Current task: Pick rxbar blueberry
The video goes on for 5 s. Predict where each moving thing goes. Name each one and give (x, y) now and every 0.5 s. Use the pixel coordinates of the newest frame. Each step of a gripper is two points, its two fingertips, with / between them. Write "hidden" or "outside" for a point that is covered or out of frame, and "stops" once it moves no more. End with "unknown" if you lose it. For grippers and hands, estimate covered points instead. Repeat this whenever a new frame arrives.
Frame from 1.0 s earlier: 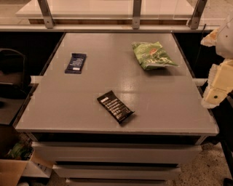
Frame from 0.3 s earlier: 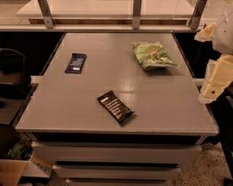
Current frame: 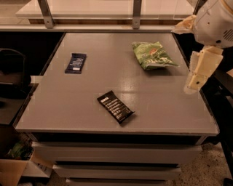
robot gripper: (172, 31)/(189, 92) (131, 26)/(161, 86) (88, 24)/(134, 84) (81, 23)/(131, 81) (73, 23)/(126, 76) (54, 23)/(111, 67) (46, 25)/(104, 61) (48, 35)/(104, 61) (51, 45)/(104, 61) (54, 51)/(103, 61) (56, 55)/(102, 62)

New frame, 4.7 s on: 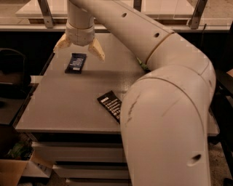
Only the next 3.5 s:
blue snack bar: (76, 64) (76, 64) (76, 64) (76, 64) (76, 64) (85, 64) (82, 61) (79, 58)
robot gripper: (54, 52)/(103, 61) (56, 56)/(102, 63) (58, 61)/(101, 66) (61, 66)/(99, 69) (66, 66)/(95, 68) (75, 65)/(91, 68) (72, 63)/(88, 65) (70, 60)/(85, 62)

